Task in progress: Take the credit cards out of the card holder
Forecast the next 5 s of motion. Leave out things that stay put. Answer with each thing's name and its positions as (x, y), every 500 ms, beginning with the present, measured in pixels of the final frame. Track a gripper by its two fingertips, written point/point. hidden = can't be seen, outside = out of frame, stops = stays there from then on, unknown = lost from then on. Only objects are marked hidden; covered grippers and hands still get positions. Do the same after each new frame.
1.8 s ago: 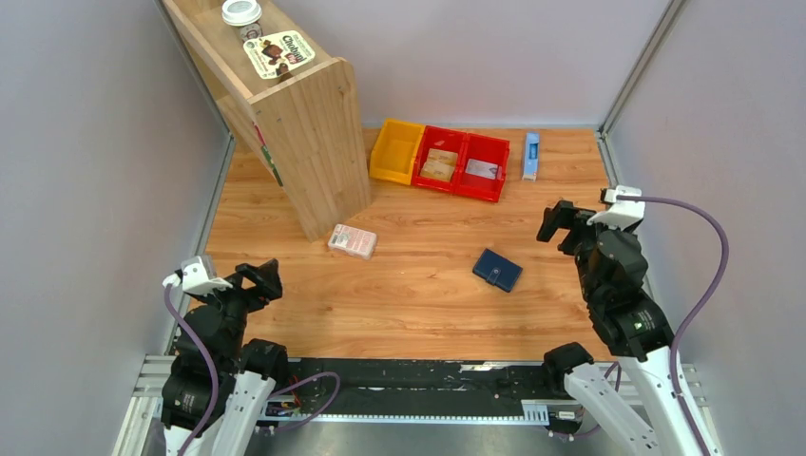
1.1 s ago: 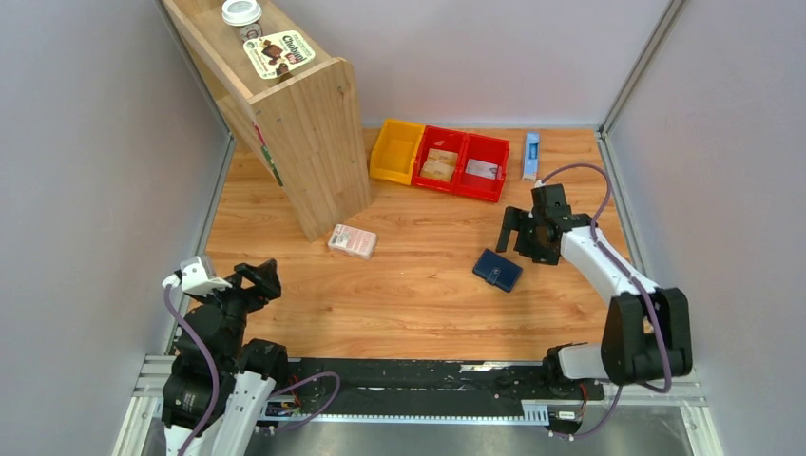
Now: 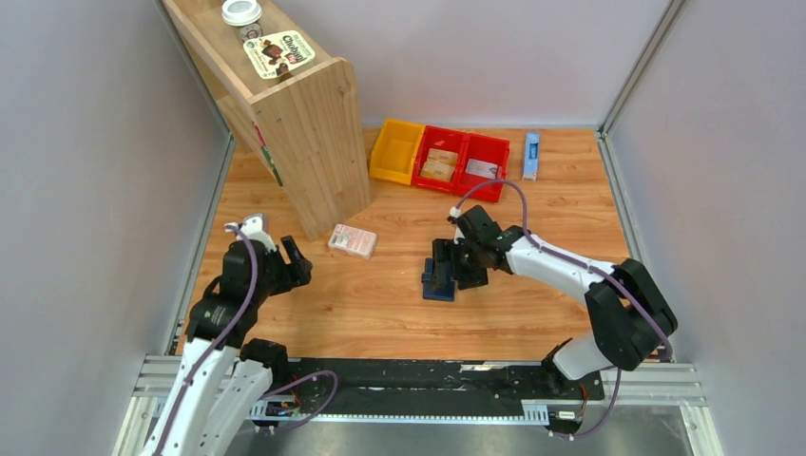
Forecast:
dark blue card holder: (438, 280) (438, 280) (433, 281) (427, 285) (421, 286) (419, 286) (412, 284) (404, 282) (415, 289) (409, 290) (402, 291)
robot's left gripper: (283, 272)/(310, 264) (322, 273)/(350, 270) (371, 264)/(399, 268) (405, 274)/(425, 279) (414, 281)/(429, 288) (414, 282)/(418, 285) (395, 276)/(395, 276) (388, 268)/(388, 268) (411, 258)/(411, 258) (362, 285)/(362, 285) (355, 290)/(355, 290)
robot's right gripper: (431, 287)/(458, 287) (443, 276)/(462, 281) (439, 272)/(448, 277) (439, 281)/(441, 282) (434, 282)/(434, 282) (433, 282)/(433, 282) (432, 282)/(433, 282) (431, 272)/(452, 278) (440, 266)/(465, 271) (417, 282)/(441, 284) (403, 275)/(429, 277)

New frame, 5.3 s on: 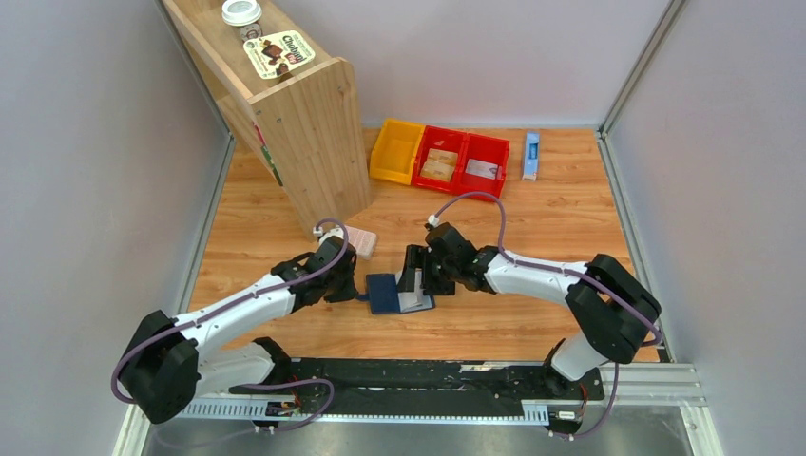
dark blue card holder: (401, 292) (398, 294) (398, 295) (393, 296) (388, 297) (384, 298) (379, 299) (378, 300) (377, 302) (379, 297) (383, 296)
gold credit card: hidden hidden (408, 295) (402, 296) (397, 297) stops
robot's left gripper: (354, 292)/(354, 292) (355, 294)/(355, 294) (352, 290)/(352, 290) (331, 282)/(349, 278) (348, 274)/(368, 270) (351, 273)/(367, 270) (361, 279)/(373, 277) (358, 274)/(370, 272) (357, 278)/(368, 276) (368, 282)/(371, 282) (373, 286)/(375, 285)
robot's right gripper: (397, 290)/(423, 292) (384, 288)/(410, 289) (365, 295)/(390, 294) (358, 297)/(382, 295) (364, 282)/(385, 278) (355, 294)/(372, 291) (353, 288)/(368, 287) (341, 282)/(356, 282) (348, 296)/(351, 296) (355, 286)/(357, 286) (368, 269)/(372, 269)

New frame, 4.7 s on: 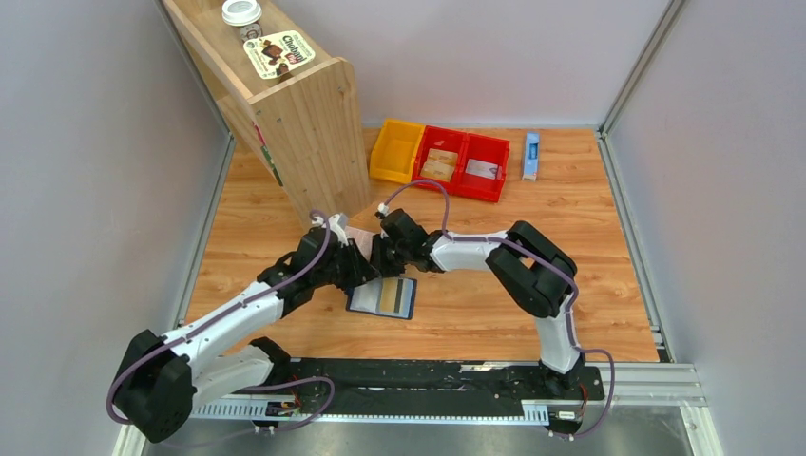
robot's left gripper: (376, 276)/(378, 276) (365, 297)/(369, 296) (364, 299)/(369, 297) (364, 299)/(368, 298) (362, 299)/(366, 298) (361, 292)/(369, 289) (366, 281)/(376, 276) (367, 288)/(377, 283) stops
robot's right gripper: (365, 277)/(367, 277) (366, 261)/(371, 261) (388, 293)/(396, 292) (394, 323)/(401, 319) (405, 302)/(412, 300) (399, 281)/(409, 279) (384, 277)/(390, 277) (388, 278)/(393, 278) stops

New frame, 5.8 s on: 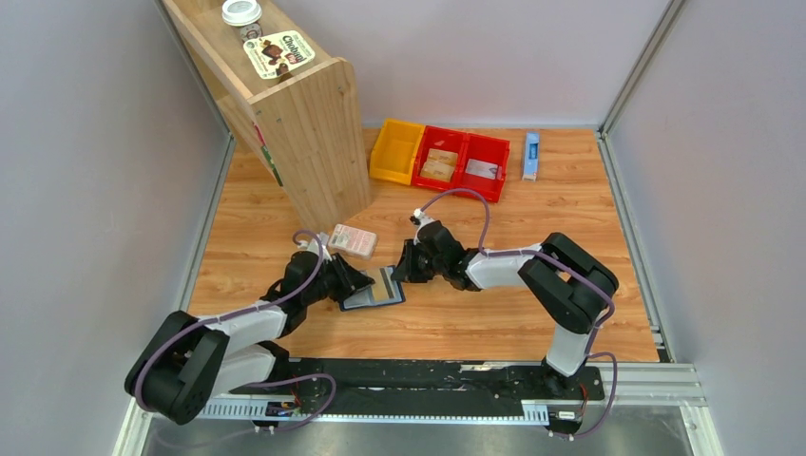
robot's left gripper: (371, 282)/(373, 280) (372, 283)/(374, 281) (365, 287)/(371, 282) (364, 291)/(372, 285) (366, 290)/(371, 286) (364, 286)/(368, 284) (366, 286)/(367, 285) (366, 290)/(366, 289) (362, 289)/(362, 289) stops

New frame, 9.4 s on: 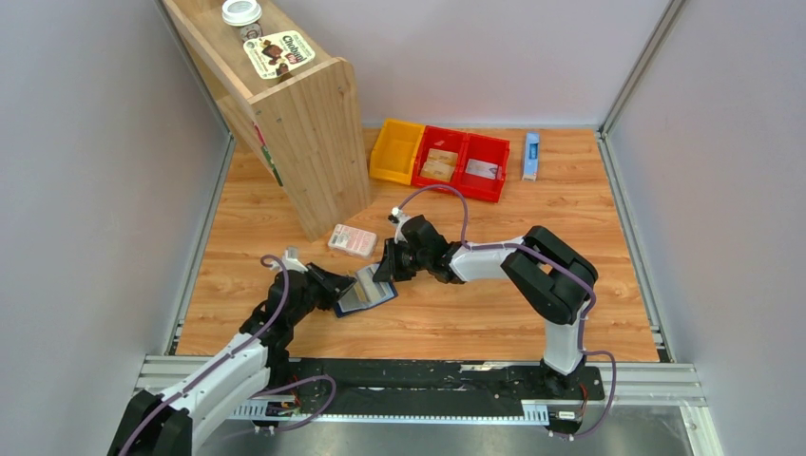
gold credit card: (356, 291) (354, 292) (342, 295) hidden hidden hidden hidden (392, 222) (446, 176) (436, 168) (436, 168)
robot's left gripper: (353, 280)/(354, 279) (350, 290)/(350, 290) (339, 292)/(339, 292) (333, 263)/(333, 263) (352, 247)/(352, 247) (366, 243)/(366, 243) (370, 242)/(370, 242) (339, 225)/(362, 238) (336, 254)/(358, 257) (324, 268)/(347, 264) (322, 272)/(344, 266)
robot's right gripper: (376, 277)/(377, 277) (376, 277)/(377, 277) (377, 276)/(378, 276) (383, 261)/(404, 261) (379, 219)/(407, 228) (365, 222)/(390, 233) (370, 230)/(375, 233) (400, 216)/(400, 216) (454, 169)/(454, 169) (437, 149)/(438, 149) (434, 155)/(450, 162)

